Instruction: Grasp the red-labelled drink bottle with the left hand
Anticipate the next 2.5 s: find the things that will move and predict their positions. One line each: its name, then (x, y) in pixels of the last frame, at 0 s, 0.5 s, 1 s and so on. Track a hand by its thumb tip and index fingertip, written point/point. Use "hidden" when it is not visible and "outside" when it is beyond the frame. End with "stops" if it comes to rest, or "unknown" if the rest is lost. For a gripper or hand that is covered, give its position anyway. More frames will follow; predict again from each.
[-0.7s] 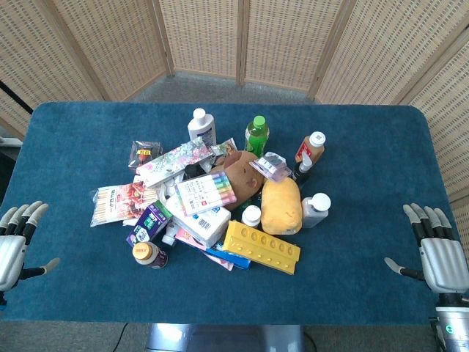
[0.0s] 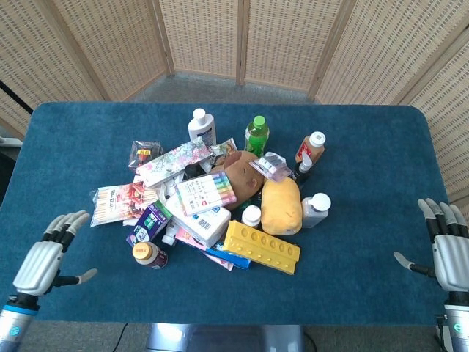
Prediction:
red-labelled drink bottle with gold cap: (150, 255) (150, 255) (151, 257) (146, 257) (120, 244) (100, 216)
purple and green box: (149, 224) (149, 224) (153, 227) (158, 232) (163, 242) (167, 259)
left robot hand: (97, 270)/(89, 214) (146, 285)/(145, 229) (154, 279)/(153, 239) (156, 269)/(153, 247) (132, 249)/(121, 232) (114, 223)/(97, 205)

